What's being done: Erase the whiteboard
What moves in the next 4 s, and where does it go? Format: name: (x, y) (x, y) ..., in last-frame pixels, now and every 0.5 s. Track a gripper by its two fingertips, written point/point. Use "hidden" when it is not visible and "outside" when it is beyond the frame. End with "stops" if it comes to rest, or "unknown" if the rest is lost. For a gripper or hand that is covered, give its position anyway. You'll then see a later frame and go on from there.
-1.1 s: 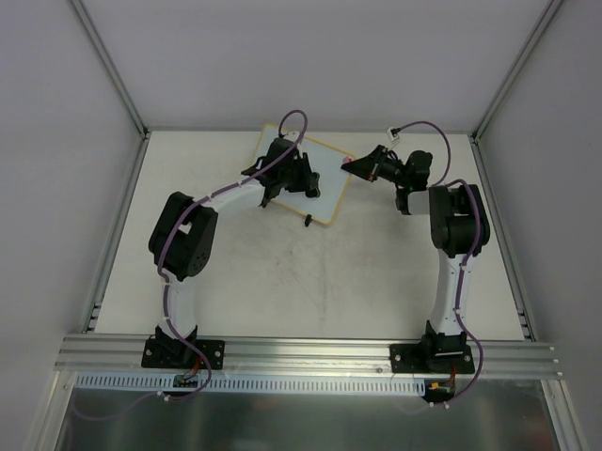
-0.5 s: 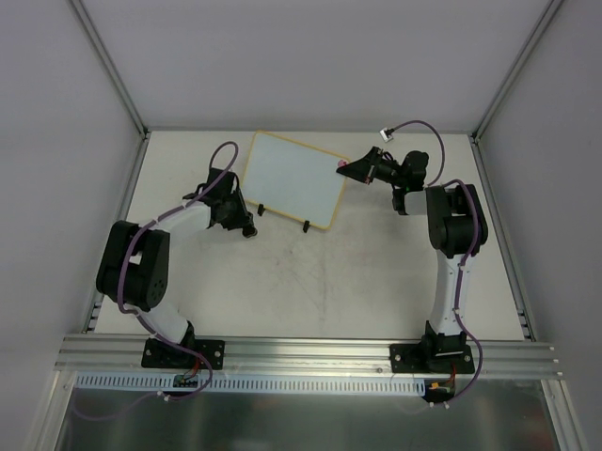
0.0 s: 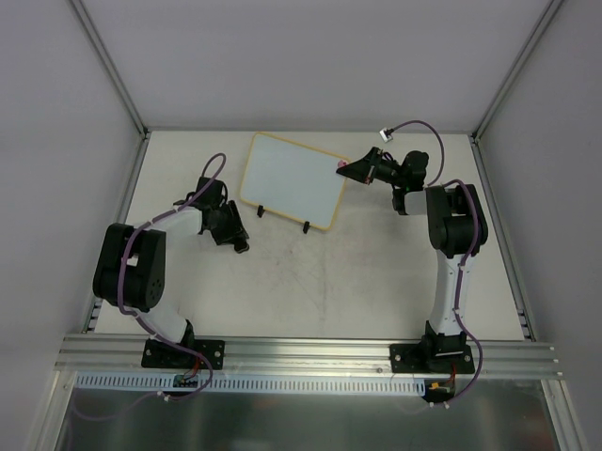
robot's left gripper: (238, 240)/(247, 236) (228, 244)/(250, 235) (224, 245)/(248, 235) (224, 244)/(248, 234) (218, 233)/(243, 223) (207, 221)/(233, 210) (203, 231)/(228, 220) (199, 238)/(225, 227) (199, 238)/(225, 227)
robot's right gripper: (337, 170)/(337, 170) (336, 171)/(337, 171) (335, 172)/(336, 171) (338, 169)/(340, 169) (373, 155)/(376, 155) (377, 174)/(386, 171) (384, 214)/(405, 212) (386, 247)/(411, 249) (387, 247)/(412, 249)

